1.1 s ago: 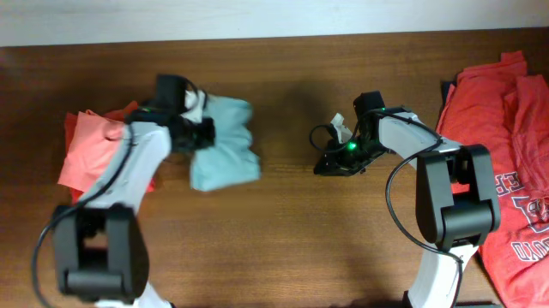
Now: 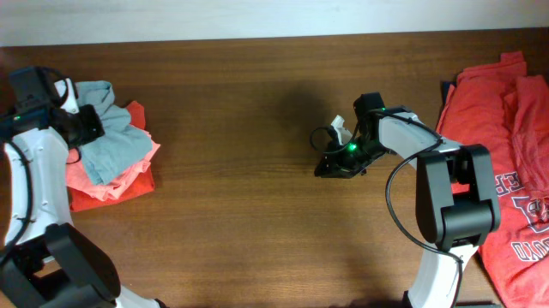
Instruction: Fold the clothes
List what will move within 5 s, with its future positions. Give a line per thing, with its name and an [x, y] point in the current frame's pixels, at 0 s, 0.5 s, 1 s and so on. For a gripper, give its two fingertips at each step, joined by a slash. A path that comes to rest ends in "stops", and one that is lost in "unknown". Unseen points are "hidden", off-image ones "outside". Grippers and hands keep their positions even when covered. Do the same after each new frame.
grey-blue folded garment: [107, 133] [101, 140] [95, 144] stops
robot's left gripper: [87, 132]/[90, 131] [39, 172]/[78, 146] [102, 124]/[142, 114] [155, 106]/[199, 112] [130, 127]/[182, 135] [138, 200]/[188, 207] [141, 214]/[190, 221] stops
robot's right gripper: [316, 174]/[321, 175] [316, 174]/[321, 176] [330, 164]/[339, 165] [340, 115]/[380, 112] [378, 124]/[428, 124] [404, 213]/[456, 212] [405, 218]/[457, 217] [398, 192]/[451, 186] [380, 189]/[425, 182] stops

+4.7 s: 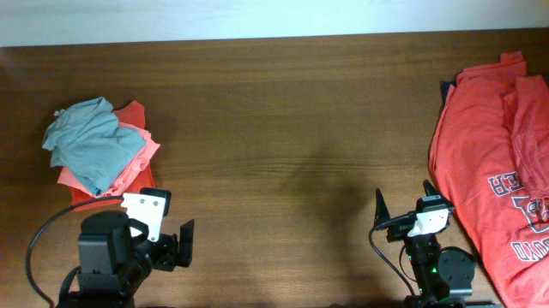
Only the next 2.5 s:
robot's left gripper: [141, 215]/[190, 222] [135, 212]/[185, 219] [127, 185]/[180, 187] [145, 193]/[192, 198] stops

